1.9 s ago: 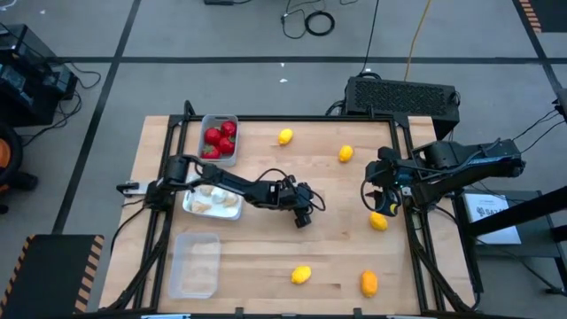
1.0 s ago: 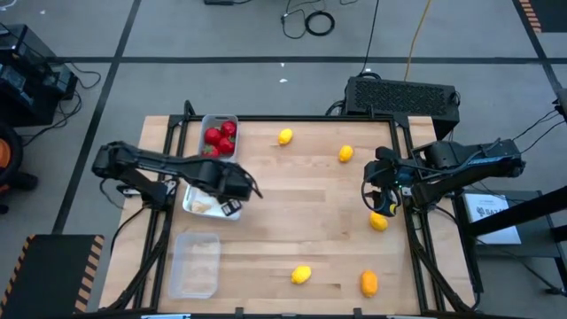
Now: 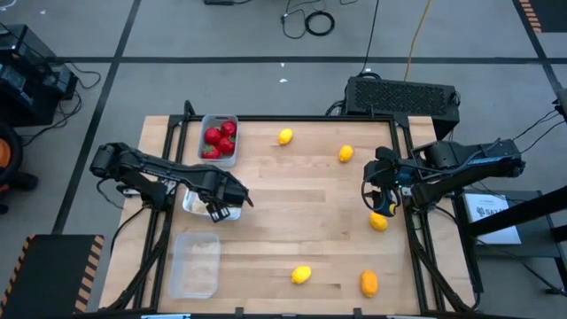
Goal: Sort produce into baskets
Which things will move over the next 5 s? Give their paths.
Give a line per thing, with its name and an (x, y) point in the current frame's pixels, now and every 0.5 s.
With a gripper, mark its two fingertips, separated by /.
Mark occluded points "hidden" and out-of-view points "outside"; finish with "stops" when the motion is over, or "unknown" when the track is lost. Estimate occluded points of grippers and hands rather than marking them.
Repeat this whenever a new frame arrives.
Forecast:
robot's left gripper: (208, 190)/(214, 202) (233, 218)/(239, 230) (271, 255)/(274, 267) (306, 273)/(306, 290) (306, 265)/(306, 282) (303, 265)/(304, 281) (301, 263)/(302, 279) (296, 264)/(296, 279) (278, 248)/(279, 262) (236, 238)/(239, 253) (187, 246)/(195, 257)

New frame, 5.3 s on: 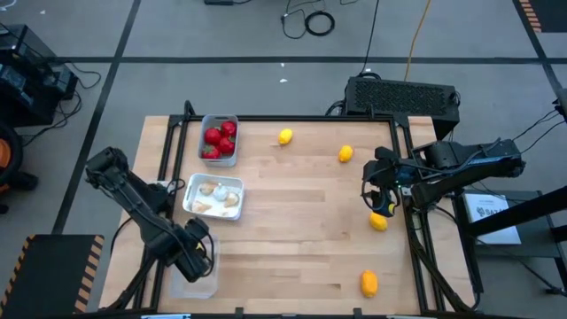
robot's left gripper: (186, 244)/(195, 254) (184, 242)/(198, 254) (204, 249)/(217, 262) (286, 250)/(290, 268) (341, 256)/(339, 278) (331, 228)/(333, 249) (283, 201)/(287, 220) (277, 204)/(282, 223) (280, 208)/(285, 227) (276, 210)/(280, 229) (253, 181)/(260, 199)
robot's right gripper: (362, 195)/(363, 180) (362, 195)/(363, 180) (361, 196)/(362, 182) (374, 212)/(375, 198) (385, 220)/(386, 206) (384, 208)/(389, 196) (377, 211)/(383, 200) (371, 218)/(377, 207) (373, 224)/(383, 208) (374, 228)/(381, 216) (331, 230)/(332, 221)

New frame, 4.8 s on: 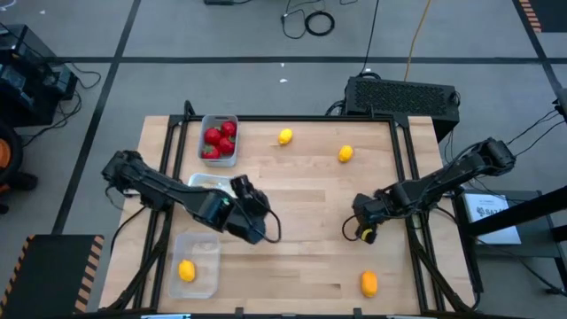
yellow lemon: hidden hidden (245, 253) (216, 257) (203, 256) (202, 253) stops
robot's left gripper: (263, 193)/(269, 212) (236, 175)/(244, 192) (228, 167)/(238, 182) (230, 173)/(238, 188) (231, 176)/(238, 192) (233, 171)/(241, 187) (248, 160)/(257, 175) (269, 145)/(278, 158) (282, 130)/(293, 140) (281, 131)/(292, 139) (279, 135)/(289, 144)
robot's right gripper: (363, 226)/(367, 220) (296, 237)/(294, 226) (238, 266)/(236, 254) (202, 269)/(201, 257) (201, 267)/(199, 248) (221, 259)/(215, 239) (266, 232)/(261, 214) (318, 208)/(319, 189) (341, 208)/(346, 193) stops

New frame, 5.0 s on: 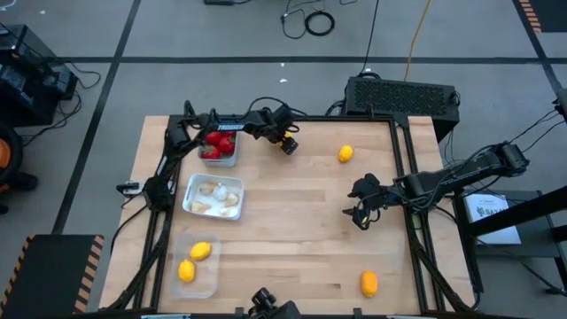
yellow lemon: (285, 136) (286, 136) (272, 138) hidden hidden hidden (207, 276) (206, 281) stops
robot's left gripper: (279, 135)/(289, 144) (281, 143)/(286, 150) (271, 138)/(275, 148) (225, 180)/(230, 190) (196, 234)/(202, 244) (187, 261)/(195, 270) (186, 259)/(194, 272) (184, 260)/(194, 275) (246, 239)/(249, 257) (303, 243)/(299, 261) (348, 252)/(340, 270)
robot's right gripper: (343, 211)/(348, 197) (341, 205)/(347, 191) (333, 204)/(339, 189) (324, 207)/(329, 193) (321, 218)/(322, 202) (322, 221)/(323, 205) (322, 221)/(322, 204) (322, 221)/(322, 204) (328, 234)/(326, 219) (348, 256)/(348, 242) (383, 268)/(390, 254)

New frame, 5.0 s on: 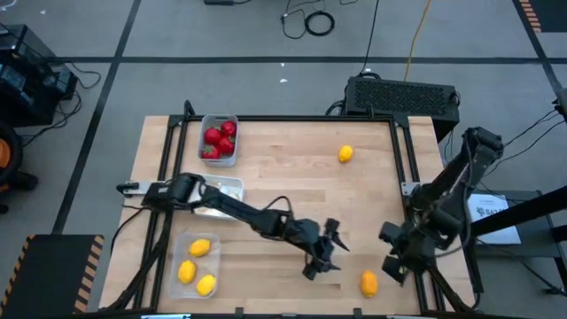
orange oval fruit: (369, 283) (369, 283) (369, 283) (369, 283) (361, 279) (354, 274) (348, 269) (348, 268) stops
robot's left gripper: (348, 252)/(340, 270) (372, 265)/(359, 279) (366, 273)/(353, 287) (364, 272)/(352, 285) (361, 268)/(350, 282) (361, 264)/(350, 278) (355, 262)/(344, 275) (357, 261)/(346, 274) (354, 260)/(343, 274) (352, 260)/(340, 273) (347, 258)/(336, 272)
robot's right gripper: (383, 268)/(390, 254) (403, 283)/(411, 270) (392, 294)/(399, 279) (385, 296)/(387, 291) (373, 286)/(373, 286) (361, 278)/(361, 278) (358, 276)/(358, 276) (361, 273)/(361, 273) (358, 269)/(358, 269) (352, 260)/(352, 260) (359, 252)/(359, 252)

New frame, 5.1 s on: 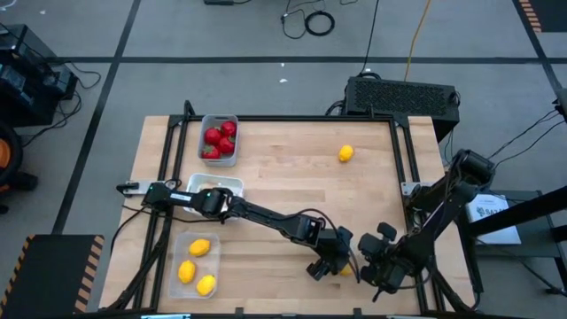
orange oval fruit: (345, 265) (345, 265) (346, 265) (301, 253) hidden hidden (200, 252) (203, 253) (206, 254) stops
robot's left gripper: (347, 258)/(336, 272) (345, 257)/(336, 272) (346, 259)/(338, 271) (303, 248)/(297, 261) (268, 245)/(265, 261) (214, 244)/(217, 260) (186, 235)/(194, 249) (197, 248)/(205, 262) (201, 248)/(208, 262) (192, 250)/(201, 264) (196, 248)/(203, 262)
robot's right gripper: (362, 252)/(362, 252) (366, 256)/(366, 256) (366, 256)/(366, 256) (362, 253)/(362, 253) (353, 253)/(353, 253) (348, 245)/(348, 245) (344, 238)/(344, 238) (337, 222)/(337, 222) (332, 208)/(332, 208) (335, 200)/(335, 200) (336, 199)/(336, 199)

